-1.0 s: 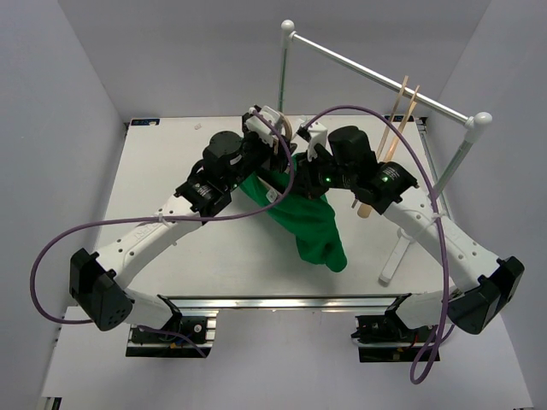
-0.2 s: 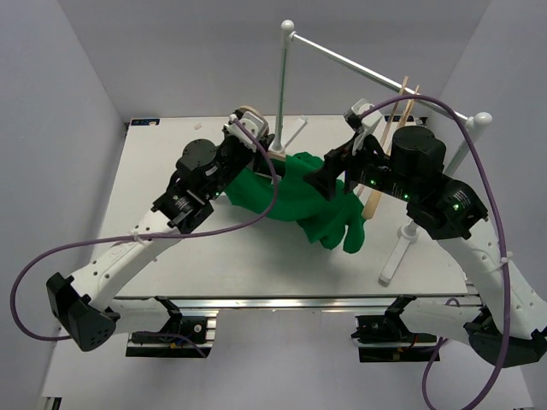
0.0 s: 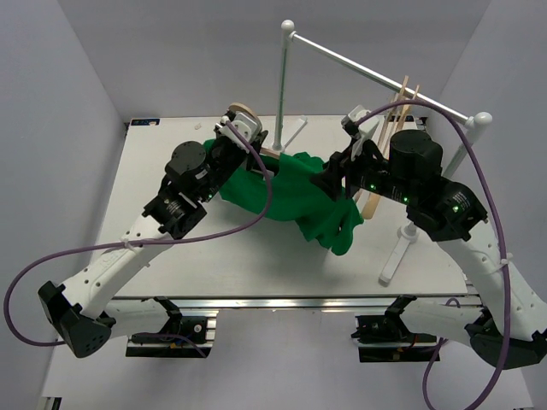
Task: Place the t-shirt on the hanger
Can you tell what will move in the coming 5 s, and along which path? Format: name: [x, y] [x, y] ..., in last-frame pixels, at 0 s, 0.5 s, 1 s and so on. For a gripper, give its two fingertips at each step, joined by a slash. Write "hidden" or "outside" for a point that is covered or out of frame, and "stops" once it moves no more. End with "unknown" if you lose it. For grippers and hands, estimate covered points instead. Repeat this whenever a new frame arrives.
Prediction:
green t-shirt: [291, 193] [288, 193] [286, 194] [288, 199] [294, 203] [294, 204] [293, 205] [305, 199] [320, 174] [314, 157] [304, 148]
wooden hanger: [255, 147] [256, 147] [258, 148] [265, 152] [271, 154] [274, 155] [277, 157] [299, 143] [327, 110] [327, 86] [319, 78]
robot's left gripper: [255, 121]/[267, 130] [250, 116]/[262, 125] [261, 122]/[272, 132] [269, 127]/[278, 137] [279, 128]/[288, 139] [284, 133]/[293, 144] [284, 133]/[292, 144] [262, 125]/[288, 154] [214, 133]/[248, 148] [203, 150]/[237, 155] [198, 163]/[231, 163]
robot's right gripper: [310, 177]/[322, 166] [323, 197]/[342, 179] [287, 182]/[305, 157] [277, 185]/[284, 175] [290, 180]/[299, 170] [280, 188]/[295, 172] [293, 179]/[295, 178] [314, 170]/[316, 169] [337, 137]/[340, 136] [331, 114]/[333, 114] [314, 101]/[316, 101]

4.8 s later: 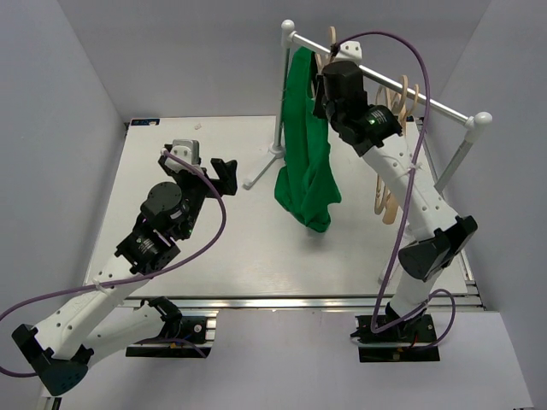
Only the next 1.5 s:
wooden hanger: [323, 75] [313, 82] [320, 80] [318, 80]
robot's left gripper: [201, 157]/[234, 160] [195, 168]/[228, 167] [188, 172]/[220, 166] [181, 197]/[211, 184]
robot's right gripper: [321, 99]/[323, 99] [307, 106]/[309, 106] [297, 111]/[328, 112] [305, 210]/[335, 202]

